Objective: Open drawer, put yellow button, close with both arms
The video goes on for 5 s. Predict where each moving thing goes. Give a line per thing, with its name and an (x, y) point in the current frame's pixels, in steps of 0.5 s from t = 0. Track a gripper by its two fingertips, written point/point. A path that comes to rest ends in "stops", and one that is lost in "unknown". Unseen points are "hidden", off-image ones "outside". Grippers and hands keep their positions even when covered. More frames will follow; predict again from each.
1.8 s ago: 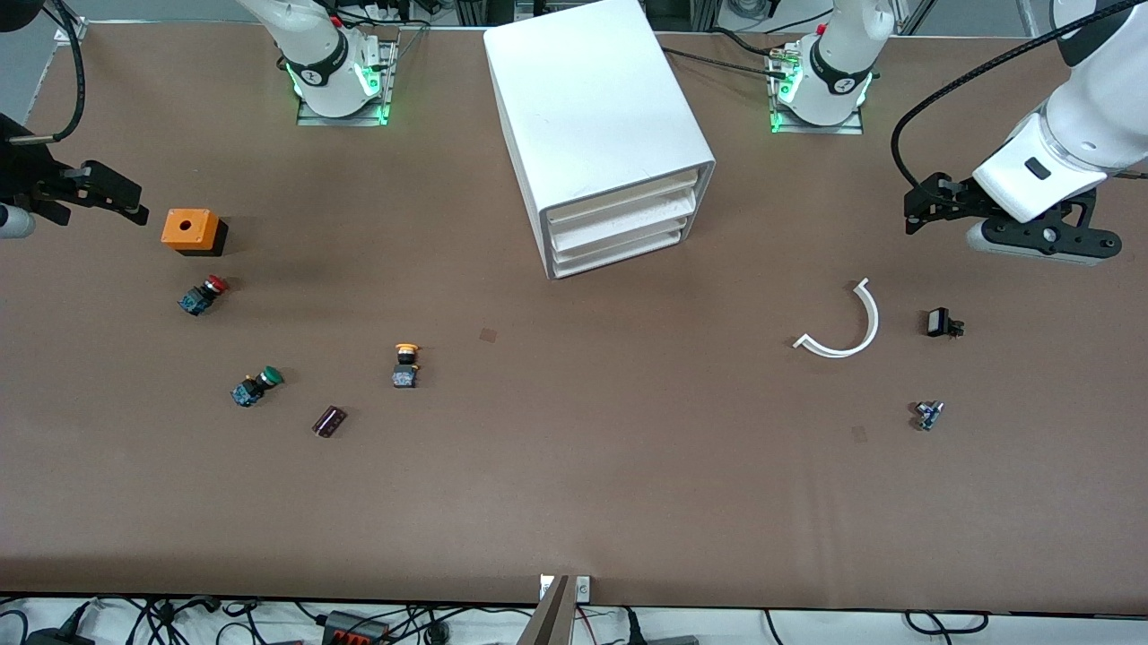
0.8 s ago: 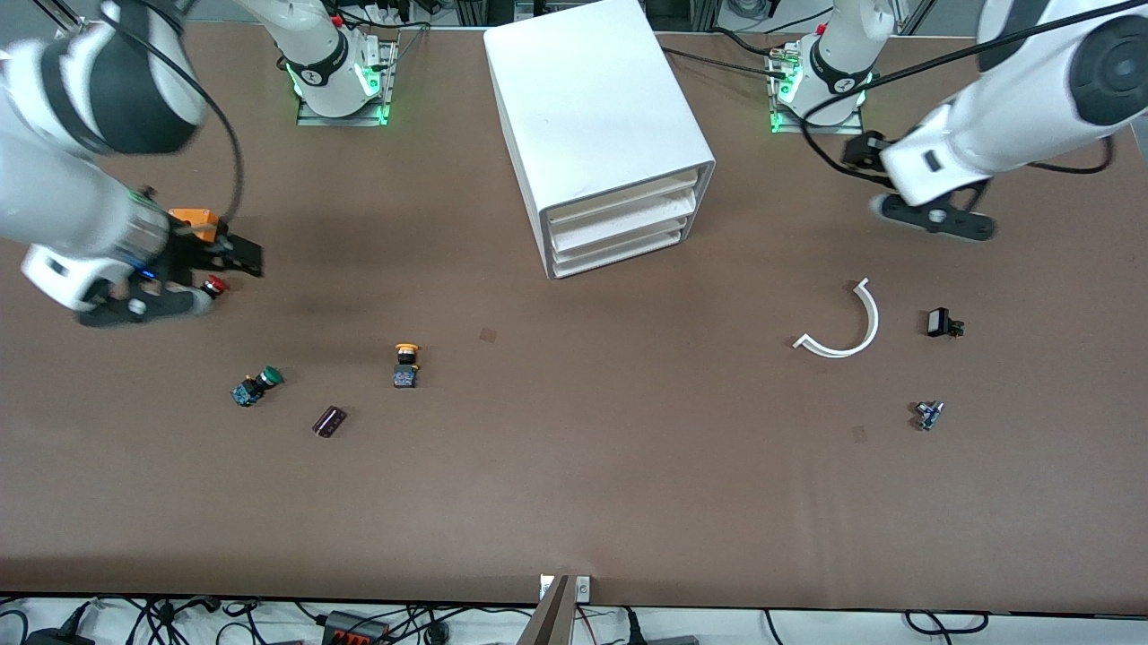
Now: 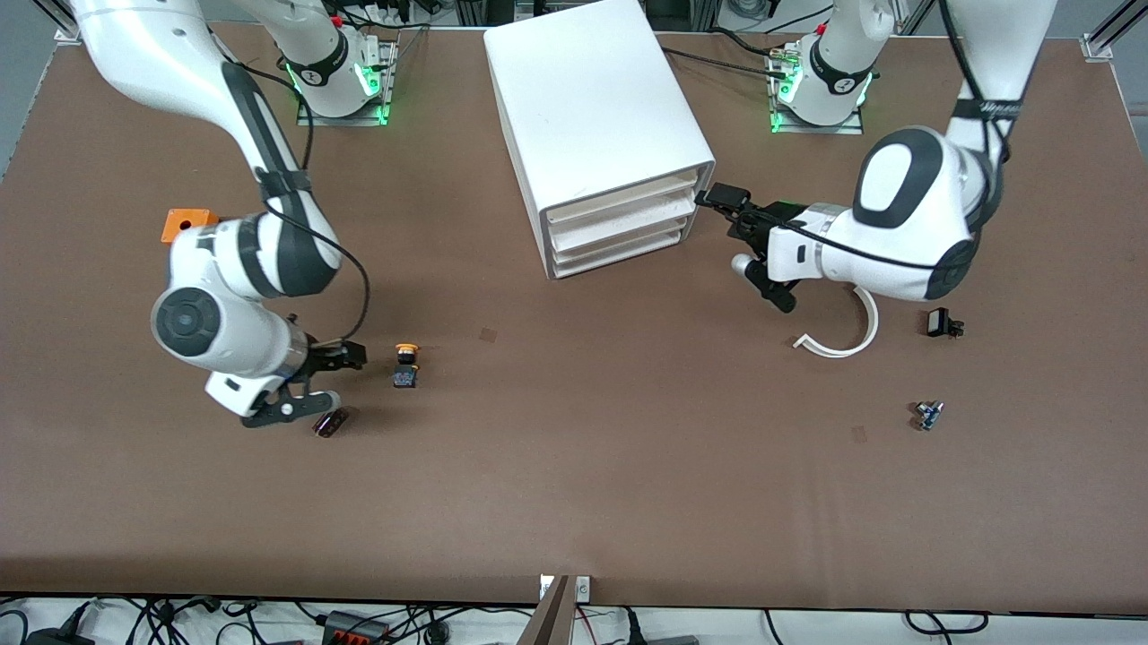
white drawer: (599, 118) (599, 118) (599, 118) (599, 118) (601, 125) (609, 151) (618, 180) (627, 209) stops
robot's left gripper: (697, 198)/(726, 229) (672, 189)/(686, 217) (660, 183)/(665, 206) (652, 184)/(654, 193) (651, 193)/(652, 198) (666, 246)/(667, 252) (684, 277)/(686, 284) (720, 279)/(738, 305) (783, 260)/(820, 286) (844, 239)/(903, 260) (870, 250)/(933, 266)
robot's right gripper: (304, 376)/(356, 365) (359, 385)/(407, 376) (365, 377)/(412, 368) (378, 371)/(424, 365) (392, 369)/(415, 366) (381, 383)/(404, 379) (384, 366)/(410, 359) (517, 281)/(544, 269) (589, 252)/(617, 243) (620, 259)/(645, 253) (613, 253)/(653, 242)

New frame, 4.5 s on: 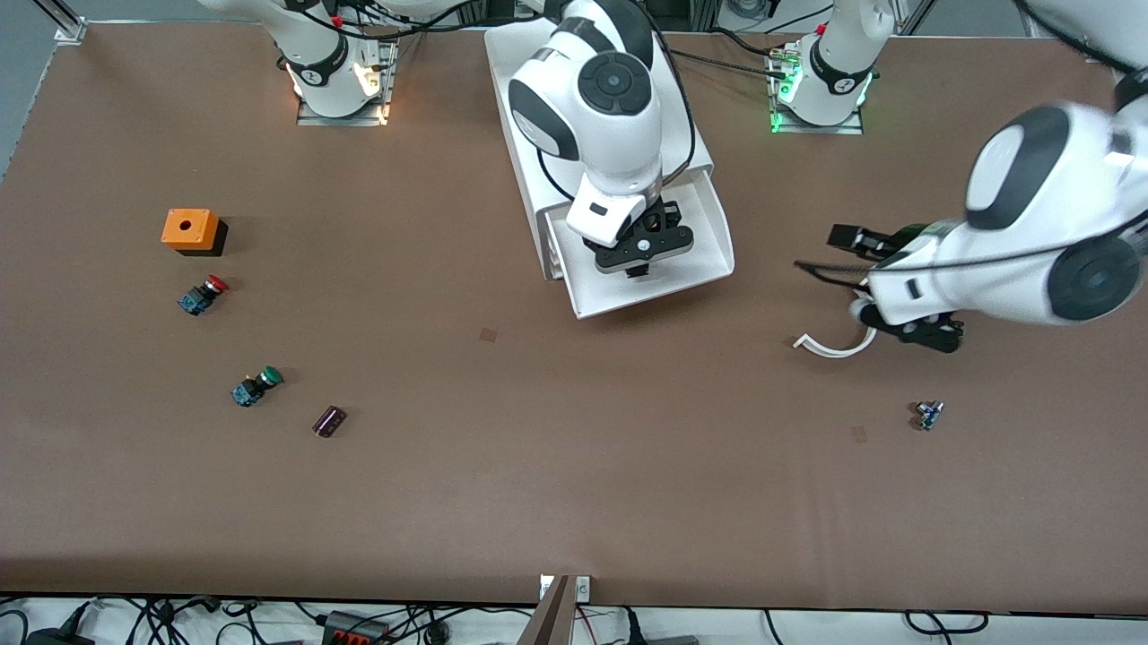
white drawer: (628, 211) (628, 211) (628, 211) (628, 211) (626, 207) (624, 200) (615, 174) (602, 130) (599, 120) stops
robot's left gripper: (839, 240)/(896, 260) (871, 249)/(934, 266) (856, 273)/(920, 282) (762, 314)/(820, 310) (655, 308)/(707, 297) (645, 305)/(695, 293) (635, 271)/(686, 260) (604, 231)/(654, 220) (602, 223)/(651, 213) (645, 264)/(699, 256) (777, 279)/(840, 275)
robot's right gripper: (620, 259)/(645, 252) (614, 253)/(652, 243) (549, 296)/(613, 287) (322, 401)/(385, 402) (195, 403)/(256, 408) (135, 361)/(200, 368) (50, 294)/(122, 297) (77, 265)/(145, 266) (80, 250)/(150, 251) stops

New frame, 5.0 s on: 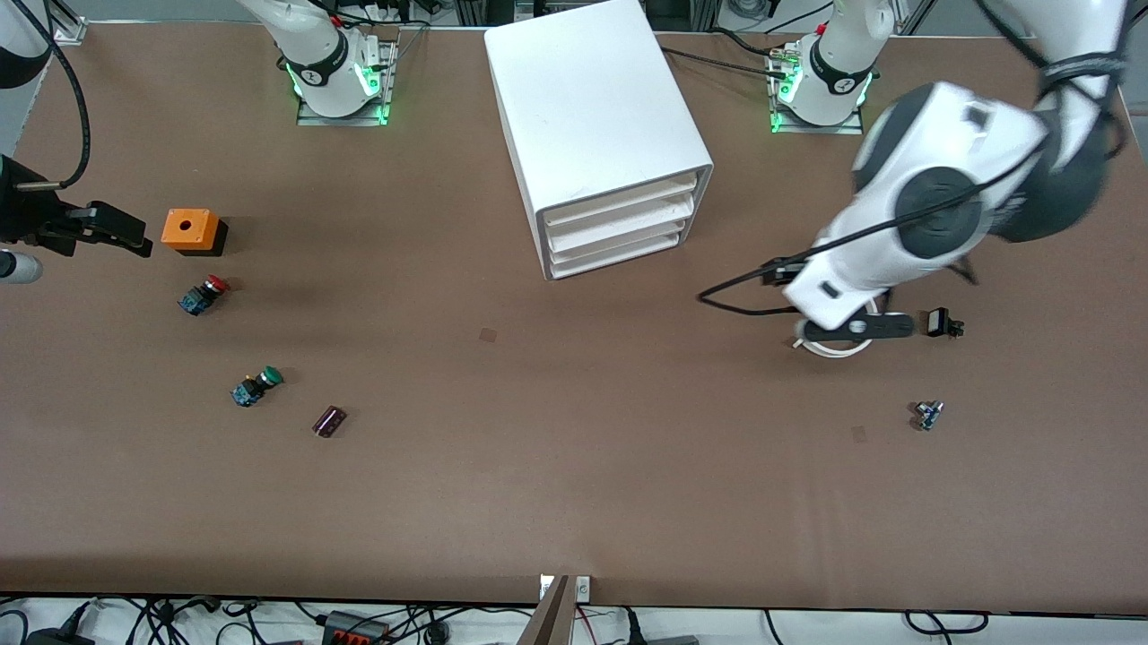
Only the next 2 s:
robot's left gripper: (777, 279)/(840, 275) (880, 270)/(948, 277) (925, 263)/(994, 276) (930, 239)/(1002, 250) (931, 240)/(1002, 250)

